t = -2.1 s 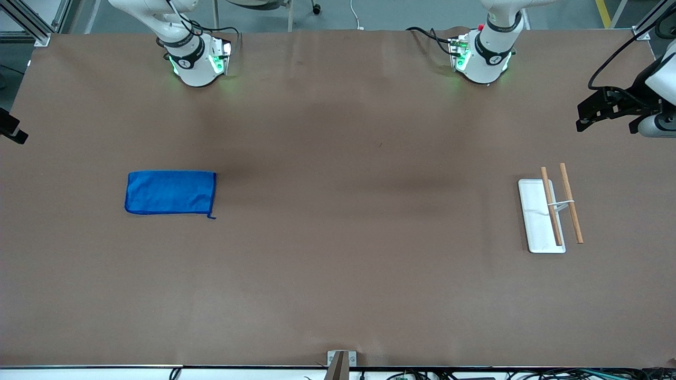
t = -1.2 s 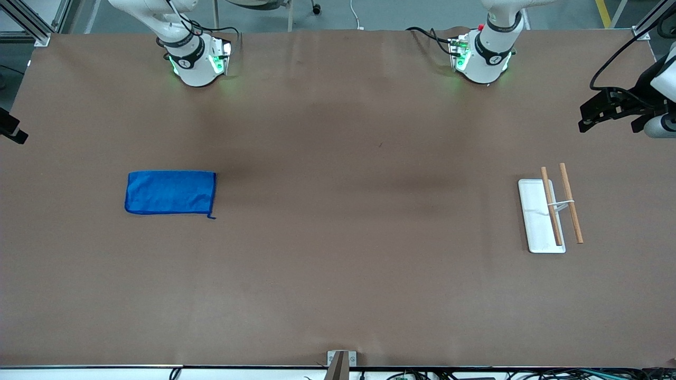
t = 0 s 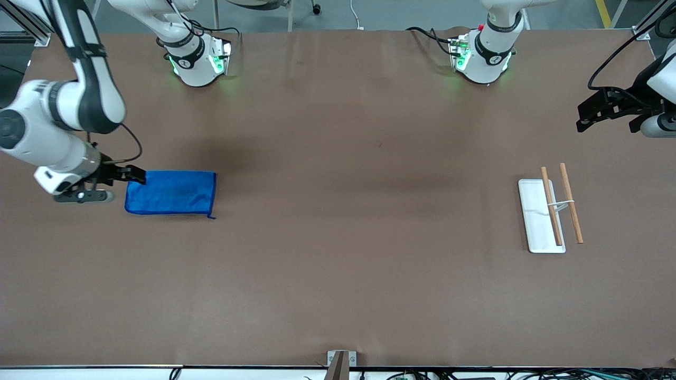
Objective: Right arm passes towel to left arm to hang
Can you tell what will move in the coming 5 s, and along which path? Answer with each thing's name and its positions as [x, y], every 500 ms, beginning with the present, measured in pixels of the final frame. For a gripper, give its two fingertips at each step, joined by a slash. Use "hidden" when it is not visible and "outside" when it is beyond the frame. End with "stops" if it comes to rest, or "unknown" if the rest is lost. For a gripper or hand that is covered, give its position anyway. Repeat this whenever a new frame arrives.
blue towel: [171, 193] [171, 193] [171, 193] [171, 193] [167, 194] [158, 194] [149, 195] [185, 196] [260, 184] [324, 157] [345, 135]
robot's left gripper: [580, 129]/[628, 129] [580, 129]/[628, 129] [576, 128]/[624, 129] [575, 128]/[623, 129] [574, 128]/[622, 129] [575, 129]/[622, 130] [570, 129]/[617, 131] [566, 128]/[613, 131] [511, 144]/[541, 154] [468, 163]/[476, 174] [430, 170]/[423, 177]
robot's right gripper: [111, 182]/[142, 181] [133, 187]/[161, 186] [138, 193]/[165, 191] [143, 192]/[167, 190] [154, 192]/[160, 191] [155, 189]/[156, 189] [134, 188]/[135, 188] [175, 187]/[176, 187] [254, 176]/[255, 175] [316, 146]/[317, 145] [342, 125]/[342, 125]

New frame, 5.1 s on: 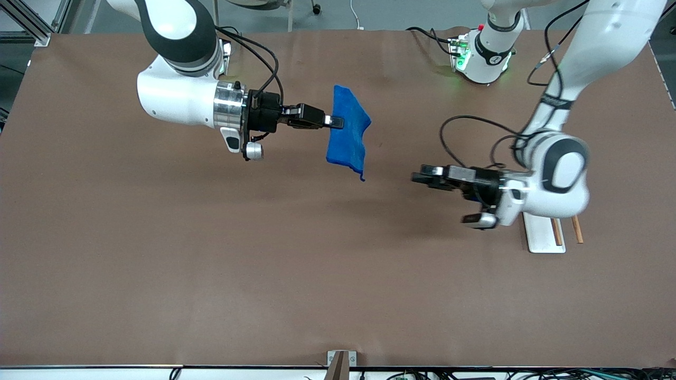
blue towel: [349, 131] [349, 137] [353, 140] [357, 143] [370, 154] [396, 184] [419, 208] [431, 204] [468, 199] [502, 198] [536, 197]
robot's left gripper: [419, 170]/[410, 176] [384, 161]/[368, 163] [376, 154]/[356, 157] [366, 149]/[346, 152] [370, 155]/[364, 156] [380, 166]/[379, 166] [423, 188]/[422, 188] [454, 196]/[454, 196] [471, 195]/[471, 194] [506, 198]/[506, 198] [548, 194]/[549, 194]
robot's right gripper: [344, 124]/[344, 124] [352, 132]/[352, 132] [356, 135]/[356, 135] [357, 137]/[357, 137] [357, 138]/[357, 138] [347, 147]/[349, 147] [274, 182]/[291, 180] [172, 202]/[196, 203] [84, 183]/[117, 185] [12, 148]/[51, 153] outside/[27, 129]

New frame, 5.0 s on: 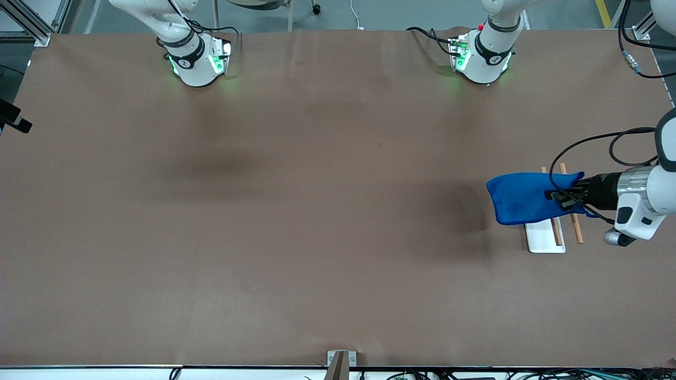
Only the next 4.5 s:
blue towel: [536, 197] [557, 196] [572, 195] [576, 194] [566, 195] [555, 196] stops
robot's left gripper: [548, 195]/[548, 194] [576, 189]/[577, 189] [597, 186]/[598, 186] [609, 187]/[609, 187] [612, 188]/[613, 188] [606, 192]/[618, 186] [614, 209]/[644, 196] [630, 200]/[668, 191] [633, 148]/outside [593, 124]/[640, 120]

